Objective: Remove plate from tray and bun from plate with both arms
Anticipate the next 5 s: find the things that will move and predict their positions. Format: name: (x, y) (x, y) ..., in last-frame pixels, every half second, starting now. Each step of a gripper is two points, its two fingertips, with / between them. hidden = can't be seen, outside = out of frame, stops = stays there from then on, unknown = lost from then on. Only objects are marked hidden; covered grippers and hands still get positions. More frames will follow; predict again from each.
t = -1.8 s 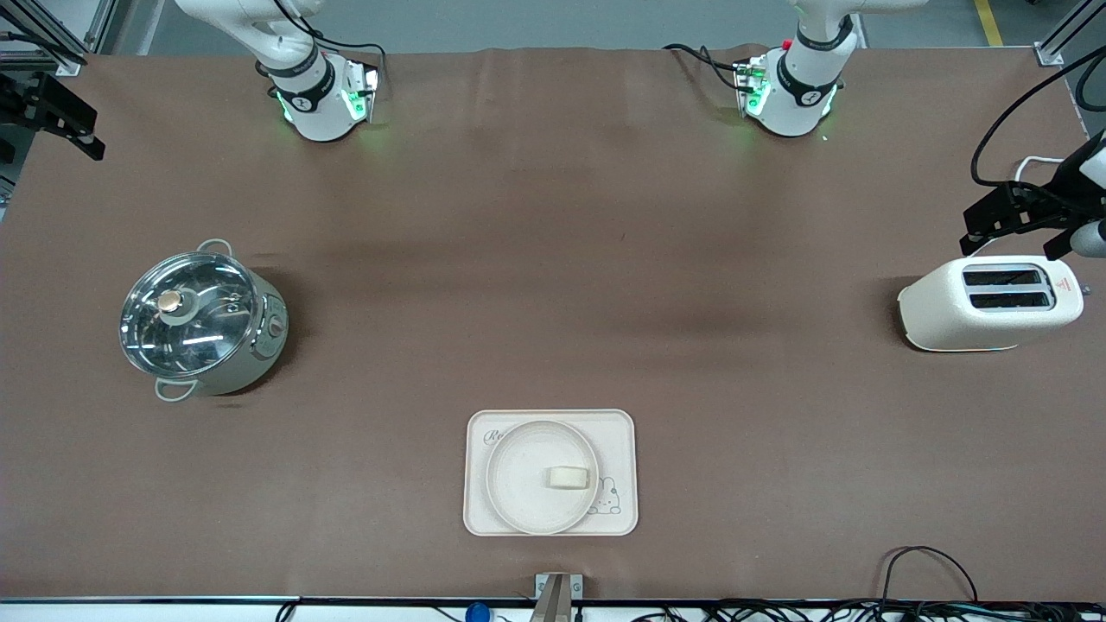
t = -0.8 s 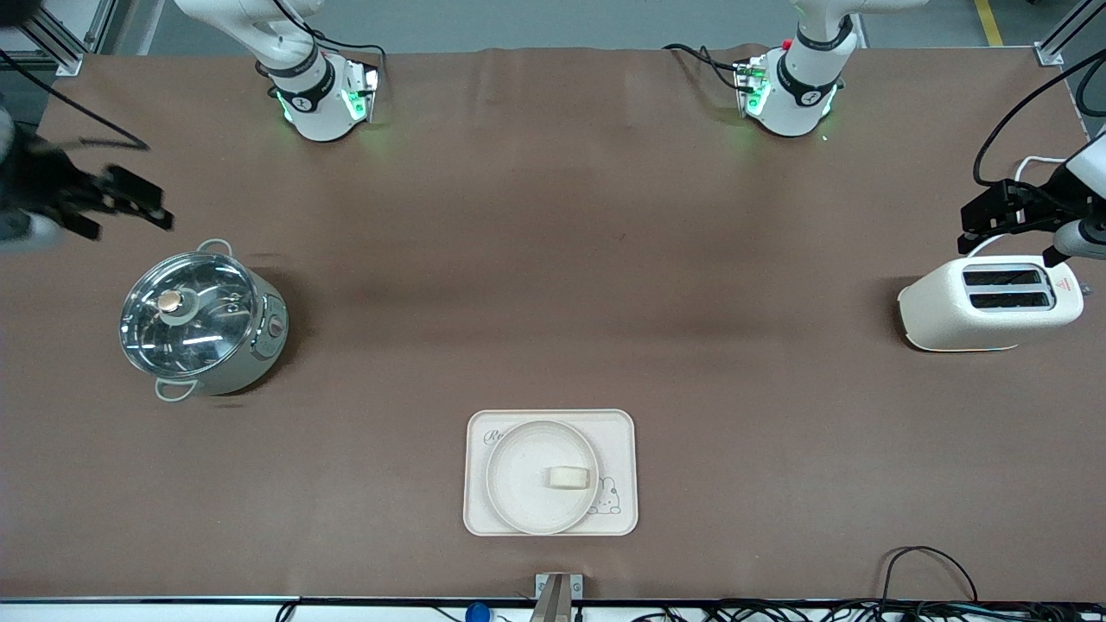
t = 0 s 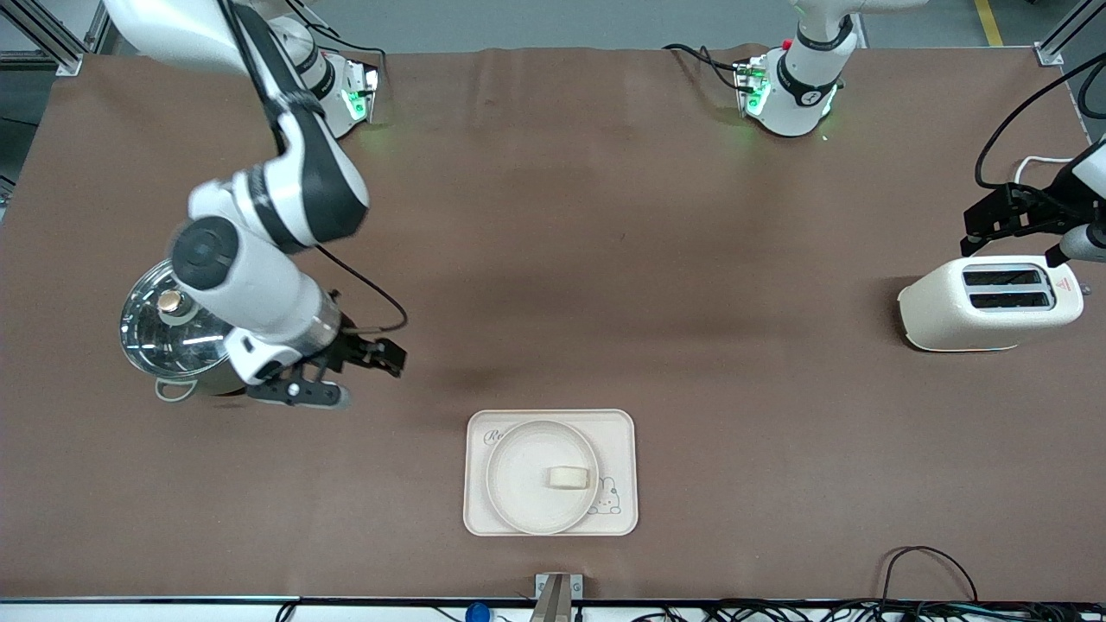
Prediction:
round cream plate: (543, 477) (543, 477) (543, 477) (543, 477) (542, 477) (539, 476) (550, 467) (559, 405) (556, 344) (550, 335) (550, 335)
small white bun: (569, 477) (569, 477) (569, 477) (569, 477) (568, 477) (565, 476) (575, 467) (583, 404) (579, 341) (572, 332) (572, 332)
robot's left gripper: (967, 250)/(1045, 260) (967, 250)/(1046, 260) (968, 250)/(1047, 260) (968, 250)/(1047, 260) (967, 250)/(1046, 260) (968, 250)/(1047, 260) (968, 250)/(1047, 260) (968, 250)/(1047, 260) (968, 250)/(1047, 260) (956, 251)/(1033, 258) (857, 254)/(927, 256)
robot's right gripper: (342, 368)/(396, 372) (413, 406)/(460, 416) (457, 436)/(501, 444) (478, 453)/(512, 456) (479, 468)/(500, 468) (488, 475)/(489, 475) (494, 475)/(496, 475) (516, 407)/(518, 407) (504, 343)/(505, 343) (496, 337)/(515, 336) (469, 335)/(512, 335)

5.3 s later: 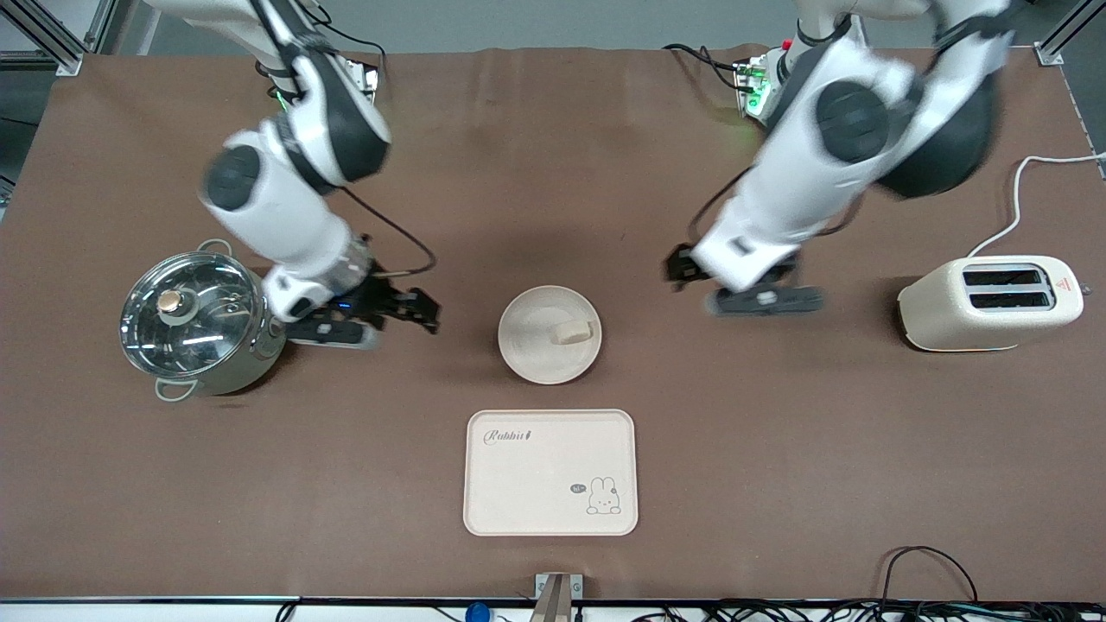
small white bun: (572, 332) hidden hidden hidden hidden hidden (769, 366) stops
robot's left gripper: (682, 285)/(743, 284) (548, 336)/(595, 328) (543, 344)/(587, 335) (557, 343)/(574, 339) (581, 346)/(585, 345) (711, 368)/(716, 368) (774, 380)/(785, 381) (766, 379)/(812, 388) (861, 353)/(930, 360) (910, 272)/(988, 277) (956, 231)/(1033, 237)
robot's right gripper: (386, 326)/(436, 329) (188, 247)/(244, 255) (58, 178)/(124, 183) outside/(72, 170) outside/(73, 194) (7, 195)/(82, 199) (6, 204)/(79, 208) stops

